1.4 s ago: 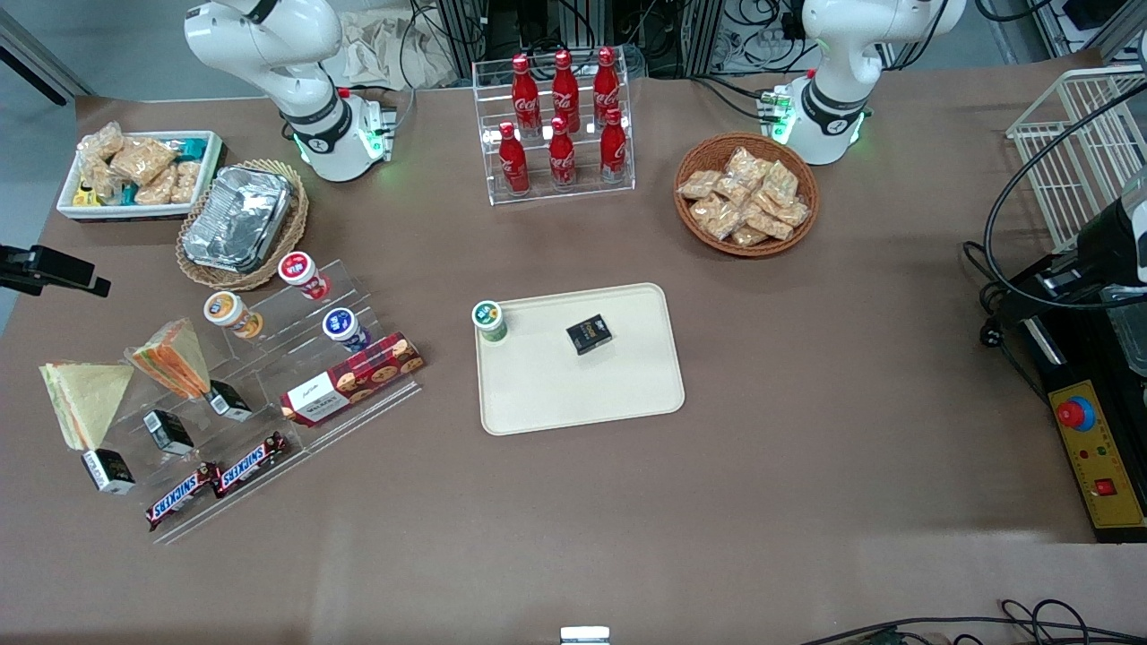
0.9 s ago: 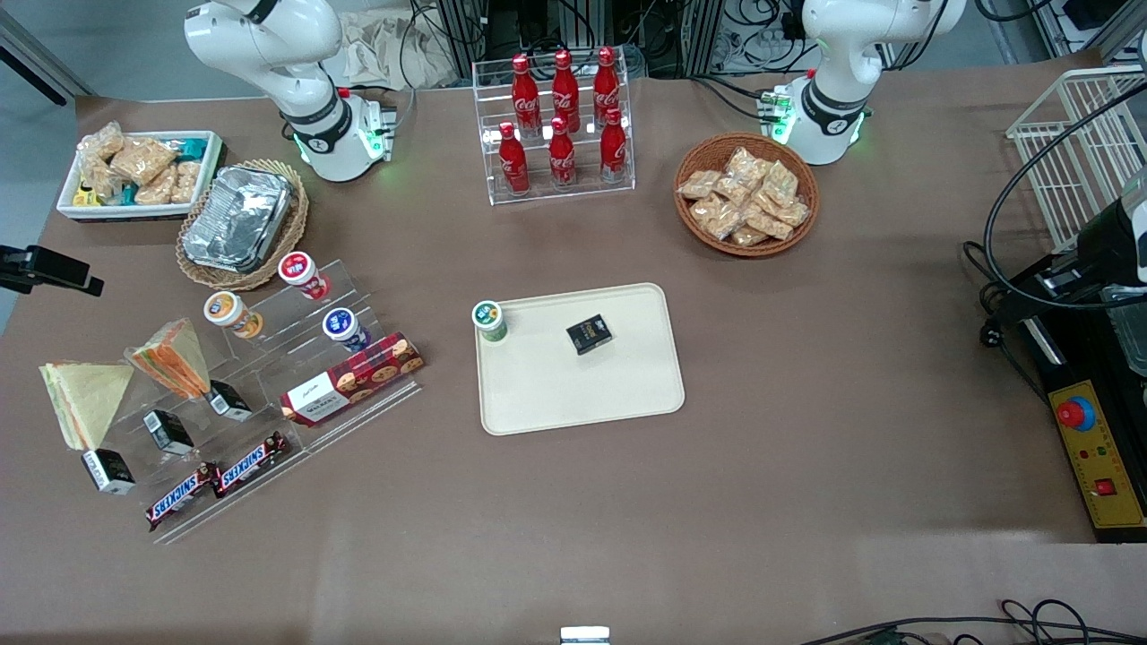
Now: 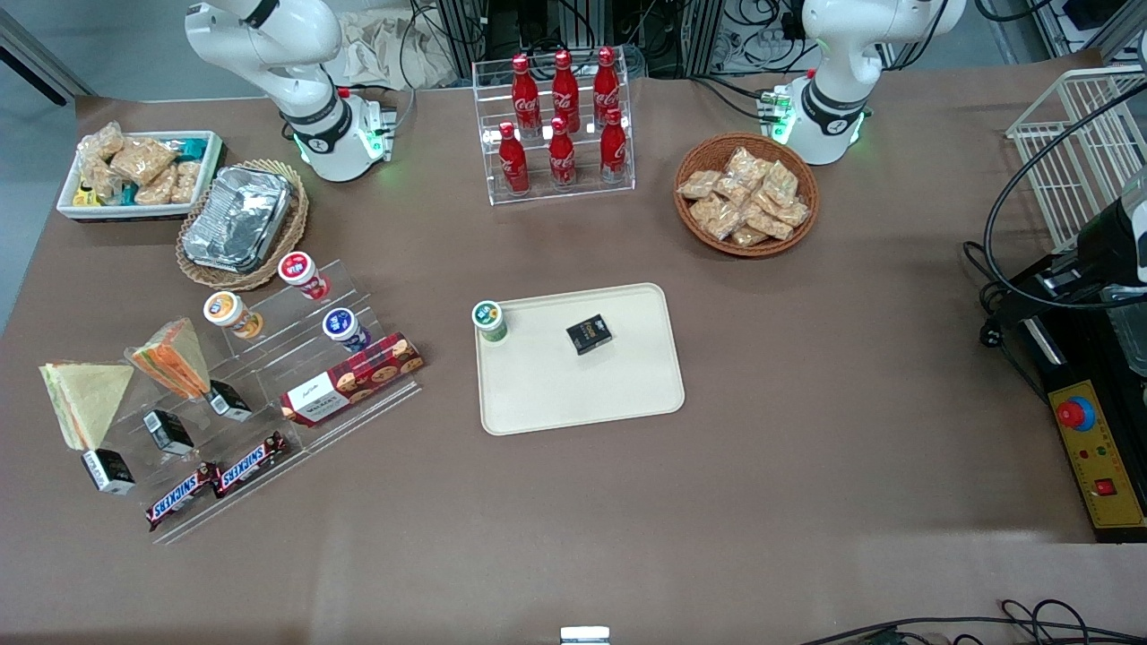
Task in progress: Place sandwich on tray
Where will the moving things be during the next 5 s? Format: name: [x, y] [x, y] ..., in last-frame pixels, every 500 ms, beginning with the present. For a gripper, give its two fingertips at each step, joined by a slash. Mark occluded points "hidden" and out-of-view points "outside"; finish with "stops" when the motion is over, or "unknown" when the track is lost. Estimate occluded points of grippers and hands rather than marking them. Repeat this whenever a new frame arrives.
wrapped triangular white sandwich: [84, 398] [84, 398] [84, 398] [87, 399] [89, 401] [91, 404] [127, 399] [175, 392] [248, 378] [370, 370] [465, 391]
gripper: outside outside/[9, 349] [9, 373]/[58, 374] [54, 378]/[99, 378] [68, 384]/[109, 384] [85, 394]/[104, 395] [79, 394]/[91, 392] [124, 384]/[137, 379] [238, 366]/[249, 358] [347, 356]/[356, 345] [487, 401]/[491, 390]

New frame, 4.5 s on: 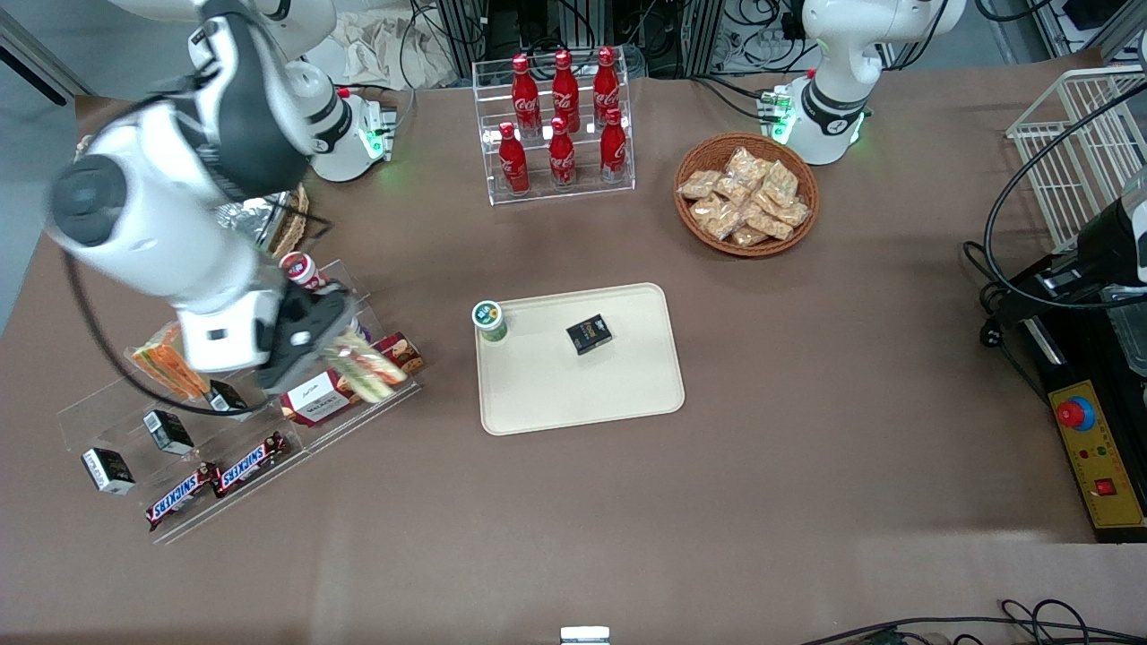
wrapped triangular white sandwich: [366, 369] [460, 390] [525, 407] [548, 406] stops
gripper: [340, 355]/[349, 345] [483, 399]/[487, 389] [502, 413]/[502, 403] [539, 414]/[538, 405] [549, 407]/[548, 398] [550, 414]/[550, 390] [554, 422]/[556, 378] [524, 410]/[534, 362] [305, 412]/[345, 361] [114, 391]/[177, 356] [98, 345]/[159, 329]

